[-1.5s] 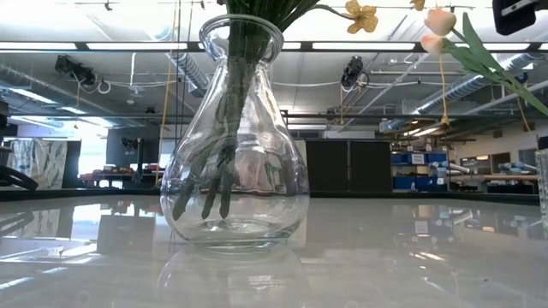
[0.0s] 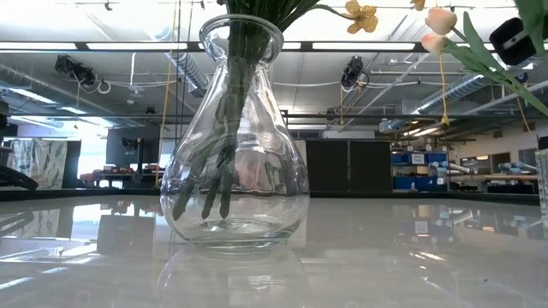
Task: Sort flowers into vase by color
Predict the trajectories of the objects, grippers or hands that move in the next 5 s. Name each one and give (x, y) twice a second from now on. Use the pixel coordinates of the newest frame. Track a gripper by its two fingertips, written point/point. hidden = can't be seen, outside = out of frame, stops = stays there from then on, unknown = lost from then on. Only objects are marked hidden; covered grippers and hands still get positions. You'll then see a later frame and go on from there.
pink tulip stem with green leaves: (533, 19) (530, 21) (529, 25) (527, 31) (522, 34) stops
robot's right gripper: outside outside/(532, 11) outside outside outside outside outside outside outside outside outside

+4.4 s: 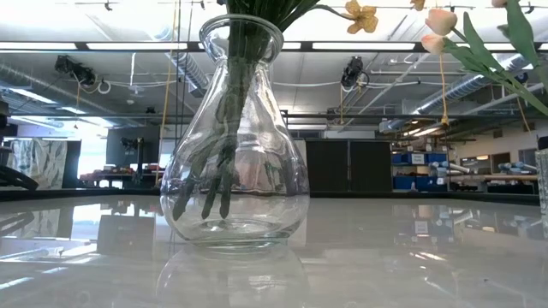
robot's left gripper: (277, 19)/outside (277, 19)/outside (277, 19)/outside (278, 19)/outside (277, 19)/outside (277, 19)/outside (253, 21)/outside outside outside outside (142, 12)/outside

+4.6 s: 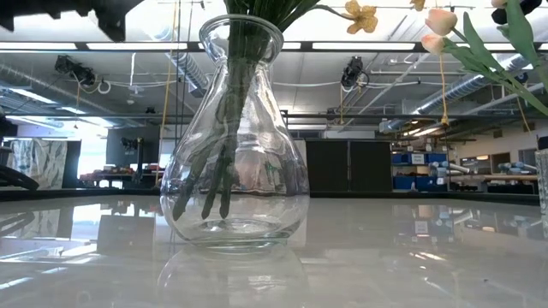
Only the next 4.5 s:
robot's left gripper: outside (143, 21)/(128, 1) (149, 50)/(136, 32) (151, 78)/(138, 62) (150, 88)/(137, 73) stops

